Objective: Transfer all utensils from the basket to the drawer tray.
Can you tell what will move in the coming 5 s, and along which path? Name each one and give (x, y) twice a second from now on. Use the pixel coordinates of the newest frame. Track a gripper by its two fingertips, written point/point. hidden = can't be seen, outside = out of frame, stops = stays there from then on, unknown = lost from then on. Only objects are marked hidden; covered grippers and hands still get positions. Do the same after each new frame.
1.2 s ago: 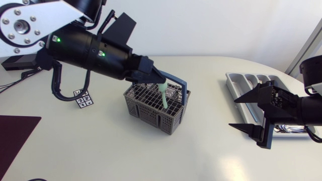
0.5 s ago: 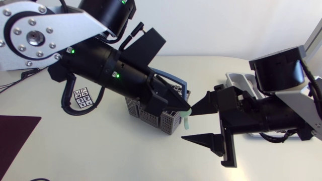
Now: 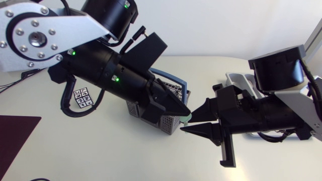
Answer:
light green plastic spoon: (186, 120) (185, 121) (233, 116) (281, 111) (291, 118) (292, 127) stops
grey cutlery basket with blue handle: (157, 102) (157, 102) (157, 102) (157, 102) (157, 102) (157, 102) (158, 102) (158, 102) (158, 100) (154, 98) (152, 97)
robot's left gripper: (190, 115)/(190, 115) (189, 100)/(195, 106) (154, 52)/(166, 54) (127, 59)/(138, 61) (113, 67)/(126, 69) (105, 74)/(117, 76) (106, 83)/(117, 85) (122, 93)/(127, 94) (130, 96)/(132, 97) (124, 100)/(126, 101) (122, 101)/(124, 101)
robot's right gripper: (180, 131)/(180, 123) (180, 128)/(180, 127) (210, 117)/(210, 117) (275, 115)/(275, 115) (294, 122)/(294, 122) (294, 130)/(301, 117) (258, 117)/(266, 100) (204, 117)/(208, 109) (186, 108)/(186, 107) (181, 103)/(182, 103) (180, 102)/(180, 101)

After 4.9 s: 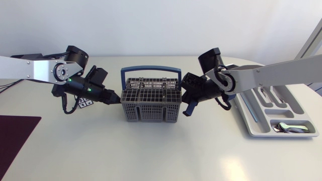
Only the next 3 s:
robot's left gripper: (122, 101)/(124, 101) (120, 100)/(122, 100) (111, 95)/(113, 96) (84, 78)/(99, 83) (65, 75)/(86, 82) (31, 76)/(58, 78) (35, 97)/(63, 99)
robot's right gripper: (180, 101)/(180, 101) (183, 104)/(183, 103) (196, 102)/(199, 97) (212, 92)/(226, 77) (236, 80)/(260, 63) (258, 82)/(292, 66) (256, 101)/(289, 93)

